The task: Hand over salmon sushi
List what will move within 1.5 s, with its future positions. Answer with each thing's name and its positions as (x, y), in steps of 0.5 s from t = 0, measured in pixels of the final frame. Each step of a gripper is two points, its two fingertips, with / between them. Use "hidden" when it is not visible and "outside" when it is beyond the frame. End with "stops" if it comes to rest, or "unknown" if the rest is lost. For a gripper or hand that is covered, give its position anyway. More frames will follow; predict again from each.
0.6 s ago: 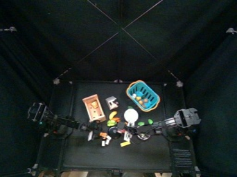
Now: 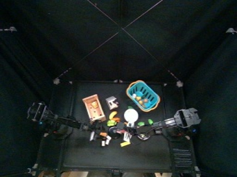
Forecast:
robot's left gripper: (107, 130)/(106, 138) (108, 127)/(107, 135) (115, 124)/(114, 133) (117, 125)/(115, 133)

